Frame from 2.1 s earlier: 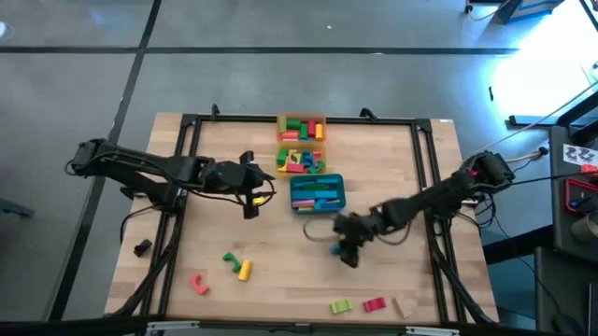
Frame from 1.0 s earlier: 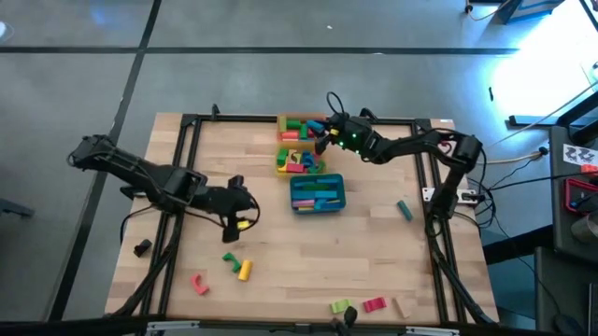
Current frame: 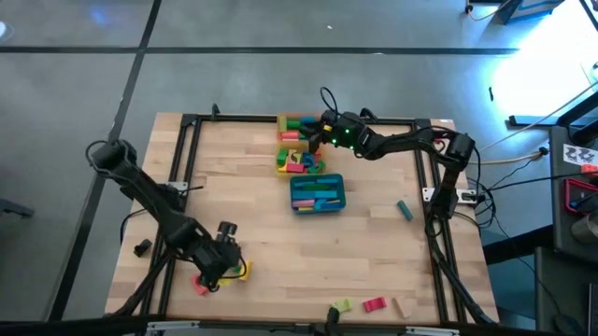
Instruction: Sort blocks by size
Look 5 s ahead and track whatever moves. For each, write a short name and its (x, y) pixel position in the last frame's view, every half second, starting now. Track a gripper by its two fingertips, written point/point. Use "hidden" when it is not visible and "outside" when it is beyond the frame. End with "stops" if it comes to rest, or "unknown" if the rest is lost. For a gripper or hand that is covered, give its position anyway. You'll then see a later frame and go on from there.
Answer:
dark green arch block: (232, 262) hidden hidden hidden hidden (310, 169) (316, 163) stops
robot's left gripper: (237, 253)/(234, 264) (238, 254)/(233, 264) (238, 255)/(236, 259) (250, 240)/(250, 241) (304, 197)/(304, 200) (304, 161)/(304, 164) (299, 150)/(304, 159) (299, 151)/(303, 159) stops
robot's right gripper: (299, 128)/(303, 123) (313, 136)/(312, 130) (342, 216)/(338, 208) (351, 267)/(349, 257) (352, 290)/(350, 279) (351, 290)/(349, 280) (351, 296)/(348, 285) (350, 311)/(344, 293) (349, 312)/(345, 298) stops

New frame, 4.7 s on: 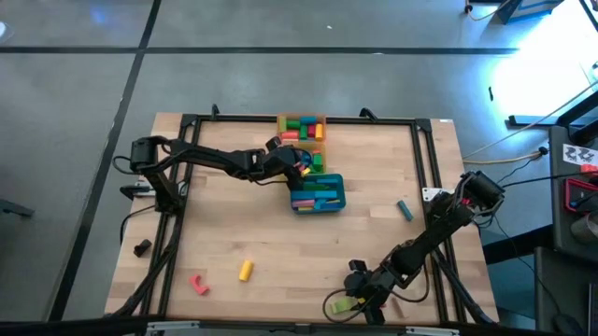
light green notched block: (341, 306) (341, 306) (343, 307) (331, 294) (316, 273) (298, 234) (280, 183) (288, 166) (294, 155) stops
robot's left gripper: (297, 155)/(302, 163) (297, 155)/(302, 163) (297, 155)/(302, 163) (298, 154)/(302, 163) (295, 147)/(300, 157) (273, 141)/(278, 150) (251, 162)/(255, 172) (239, 205)/(242, 213) (234, 237)/(240, 244) (240, 257)/(248, 263) (243, 266)/(251, 272)
robot's right gripper: (350, 310)/(347, 297) (350, 312)/(345, 298) (348, 308)/(344, 295) (343, 306)/(340, 295) (323, 277)/(323, 268) (300, 245)/(301, 236) (285, 191)/(288, 183) (295, 162)/(300, 155) (293, 164)/(301, 153) (295, 161)/(302, 148) (307, 158)/(315, 144)

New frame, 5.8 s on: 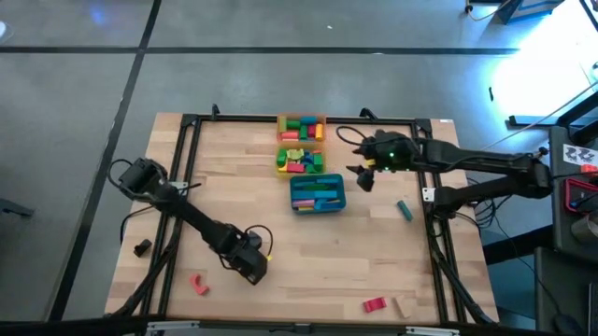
robot's left gripper: (246, 263)/(251, 268) (271, 233)/(275, 237) (296, 135)/(301, 139) (292, 117)/(299, 121) (294, 117)/(301, 120) (300, 126)/(306, 130) (300, 128)/(307, 133) (299, 130)/(306, 135) (299, 131)/(305, 136) (299, 132)/(305, 137) (292, 137)/(297, 143)
robot's right gripper: (345, 166)/(351, 152) (376, 188)/(384, 178) (388, 193)/(399, 183) (398, 198)/(411, 190) (398, 203)/(411, 197) (386, 204)/(396, 200) (394, 203)/(403, 199) (397, 204)/(403, 198) (400, 208)/(406, 201) (399, 211)/(405, 205) (390, 208)/(392, 206)

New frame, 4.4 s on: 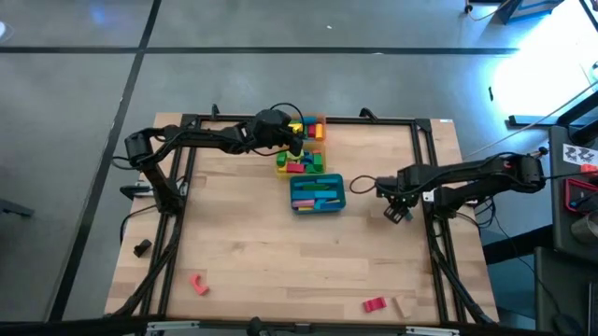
teal rectangular block: (405, 210) hidden hidden hidden hidden (324, 195) stops
pink arch block: (199, 285) (199, 285) (199, 285) (199, 285) (199, 285) hidden hidden hidden (253, 242) (274, 194) (296, 146)
robot's left gripper: (299, 131)/(305, 136) (296, 134)/(302, 140) (263, 168)/(266, 177) (218, 214)/(224, 221) (198, 245)/(204, 253) (196, 278)/(193, 290) (199, 277)/(193, 288) (205, 280)/(202, 286) (240, 255)/(240, 256) (290, 190)/(290, 192) (295, 148)/(296, 150)
robot's right gripper: (400, 209)/(405, 203) (395, 209)/(397, 207) (361, 197)/(363, 196) (319, 184)/(320, 181) (314, 183)/(316, 180) (314, 184)/(316, 181) (313, 189)/(315, 185) (311, 192)/(312, 188) (324, 215)/(323, 212) (355, 232)/(355, 230) (366, 253)/(366, 250)

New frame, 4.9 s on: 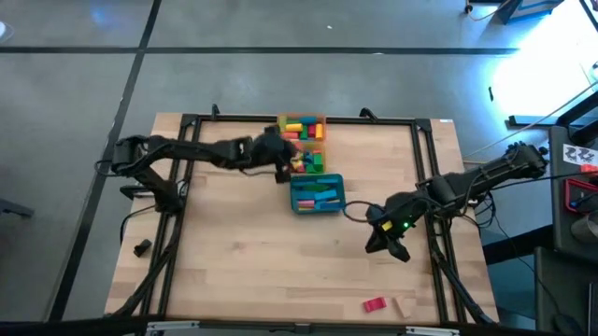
pink arch block: (295, 146) (297, 147) (299, 158) stops
red notched block: (375, 304) (375, 304) (375, 304) (375, 304) (375, 304) (375, 304) (375, 304) (374, 304) (361, 293) (328, 260) (295, 204)
robot's left gripper: (296, 151)/(297, 153) (295, 153)/(296, 156) (295, 153)/(298, 161) (294, 153)/(298, 162) (294, 153)/(298, 161) (294, 153)/(298, 162) (294, 154)/(298, 162) (294, 151)/(299, 159) (292, 150)/(295, 159) (260, 169)/(261, 180) (237, 179)/(237, 189)
robot's right gripper: (367, 252)/(366, 250) (367, 254)/(366, 252) (368, 263)/(368, 254) (386, 298)/(383, 284) (386, 305)/(382, 290) (385, 309)/(380, 294) (381, 310)/(377, 295) (378, 307)/(375, 294) (367, 300)/(365, 290) (334, 268)/(333, 259) (298, 207)/(298, 198)

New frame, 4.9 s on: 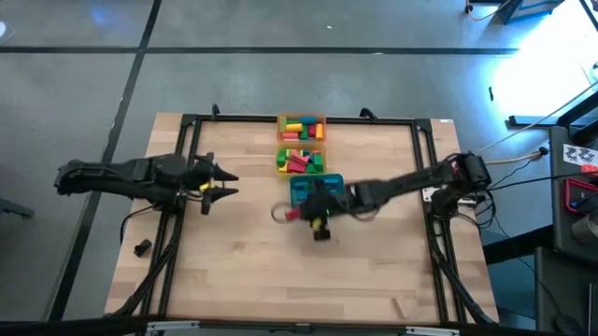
red notched block: (294, 214) (299, 167) (303, 153) (305, 152) (310, 149) (319, 146) (319, 147) (317, 147) (317, 147) (317, 147) hidden
robot's right gripper: (301, 221)/(300, 211) (304, 170)/(306, 161) (308, 156)/(311, 148) (310, 155)/(312, 147) (310, 153)/(316, 140) (355, 186)/(359, 171) (386, 253)/(392, 237) (397, 285)/(413, 278) (388, 310)/(403, 303) (391, 307)/(402, 301) (372, 289)/(374, 287)

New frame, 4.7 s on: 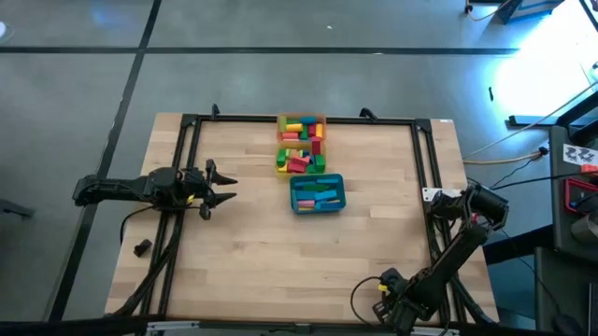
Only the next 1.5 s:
robot's right gripper: (392, 304)/(396, 302) (348, 268)/(350, 265) (307, 182)/(309, 179) (309, 152)/(312, 146)

